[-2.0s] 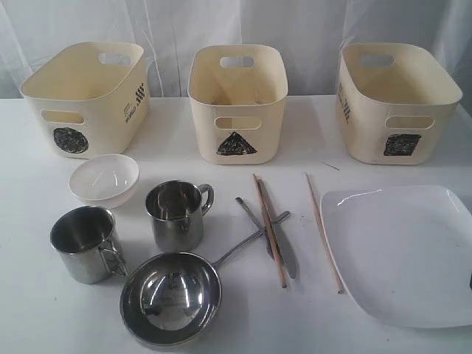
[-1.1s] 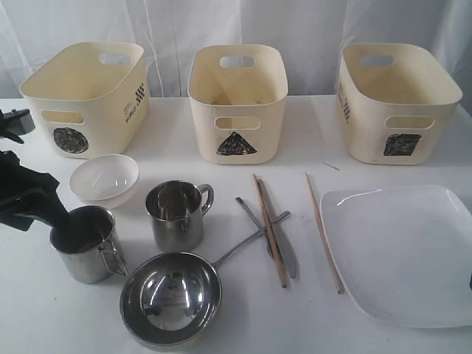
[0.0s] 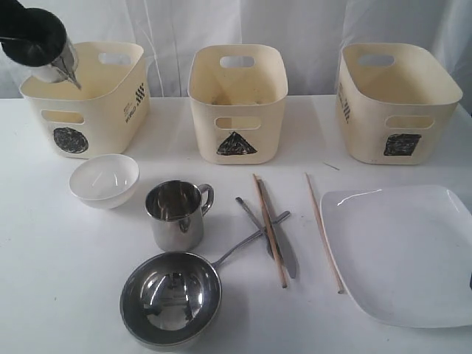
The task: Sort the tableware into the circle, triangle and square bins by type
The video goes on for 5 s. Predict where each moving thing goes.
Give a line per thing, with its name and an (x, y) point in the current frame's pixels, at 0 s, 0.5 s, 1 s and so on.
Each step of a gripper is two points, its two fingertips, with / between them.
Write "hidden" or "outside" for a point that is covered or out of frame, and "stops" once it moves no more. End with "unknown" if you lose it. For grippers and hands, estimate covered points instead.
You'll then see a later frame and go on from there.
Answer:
steel mug with wire handle: (44, 49) (88, 76) (95, 84) (95, 84) (95, 84) hidden (95, 84) (96, 83) (96, 83) hidden (96, 83)
small white bowl: (105, 181) (105, 181) (105, 181) (105, 181) (103, 173) (77, 55) (56, 29) hidden hidden hidden hidden
robot's left gripper: outside (59, 8)/(84, 10) outside/(71, 1) (39, 99)/(71, 102) (87, 145)/(115, 146) outside (52, 3)/(64, 4) (47, 3)/(72, 3) (115, 69)/(144, 76) (153, 118)/(181, 128) (161, 145)/(187, 156)

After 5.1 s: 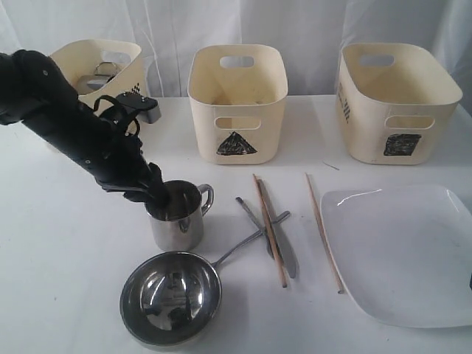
steel mug with rounded handle: (177, 215) (169, 182) (56, 18) (68, 87) (69, 98) stops
steel bowl: (171, 300) (171, 300) (171, 300) (171, 300) (171, 300) (171, 300) (171, 300) (168, 286) (140, 196) (81, 26) (85, 45)
robot's left gripper: (162, 149)/(188, 161) (170, 119)/(176, 122) outside (49, 20)/(64, 22) outside (88, 143)/(113, 152) (139, 203)/(171, 218) (159, 239)/(176, 249) (150, 102)/(158, 107) outside outside

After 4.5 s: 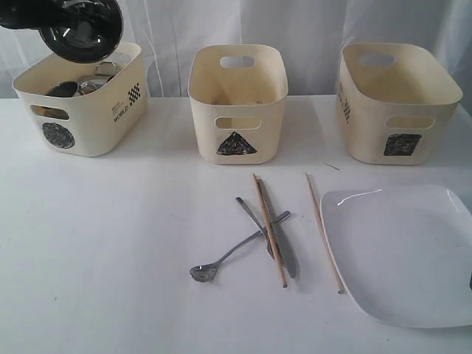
steel bowl: (81, 26) (85, 45) (88, 61) stops
robot's right gripper: outside outside outside outside outside outside outside outside outside outside (347, 210)/(394, 196)

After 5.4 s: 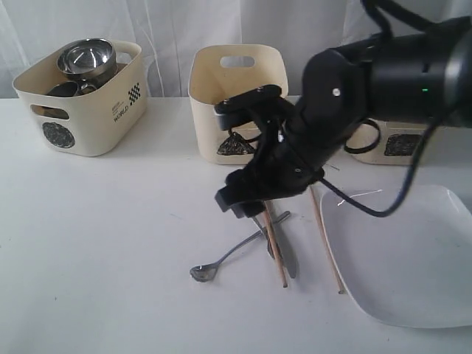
steel fork: (260, 229) (260, 229) (260, 229) (261, 232) (263, 209) (249, 97) (267, 28) (249, 53) hidden hidden hidden
steel table knife: (278, 229) (278, 229) (277, 229) (265, 229) (267, 204) (253, 88) (269, 30) (249, 67) (247, 122) stops
wooden chopstick: (270, 231) (270, 231) (270, 230) (260, 222) (263, 198) (254, 94) (282, 253) (307, 266) (315, 265) stops
robot's right gripper: (240, 211)/(280, 189) (229, 215)/(268, 196) (236, 232)/(274, 213) (256, 226)/(259, 224) (257, 202)/(260, 200) (246, 89)/(251, 90) (268, 8)/(272, 9) (244, 51)/(251, 52) (241, 70)/(259, 68) (265, 147)/(282, 134) (264, 233)/(261, 195)

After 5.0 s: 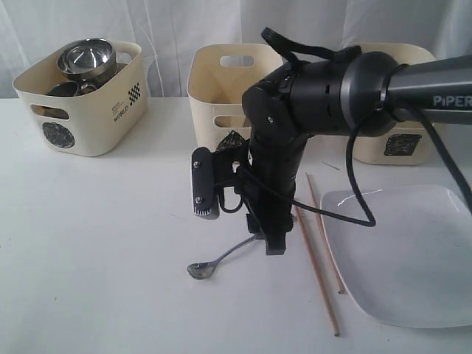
wooden chopstick: (315, 265) (315, 265) (315, 265) (325, 267) stops
long steel spoon: (238, 247) (238, 247) (238, 247) (214, 235) (250, 88) (252, 86) (243, 120) stops
robot's right gripper: (264, 233)/(261, 195) (245, 256)/(239, 220) (245, 265)/(240, 231) (217, 250)/(219, 247) (246, 66)/(249, 66) (253, 22)/(257, 23) (233, 53)/(254, 56) (275, 132)/(299, 126) (287, 166)/(321, 157) (296, 166)/(327, 163) (299, 183)/(322, 182)

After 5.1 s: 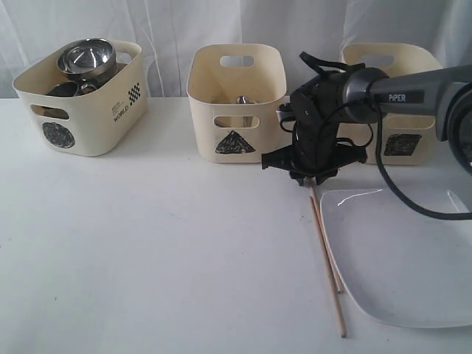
wooden chopstick: (327, 267) (272, 278) (221, 293) (193, 300) (187, 302) stops
wooden chopstick: (325, 232) (318, 218) (289, 140) (271, 71) (271, 65) hidden hidden hidden hidden (255, 103) (255, 103)
robot's right gripper: (301, 184)/(319, 183) (304, 158)/(306, 158) (279, 72)/(281, 72) outside (302, 11)/(303, 12) outside (276, 8)/(284, 11) (271, 33)/(288, 34) (243, 118)/(264, 112) (171, 272)/(214, 253) (172, 306)/(209, 288)

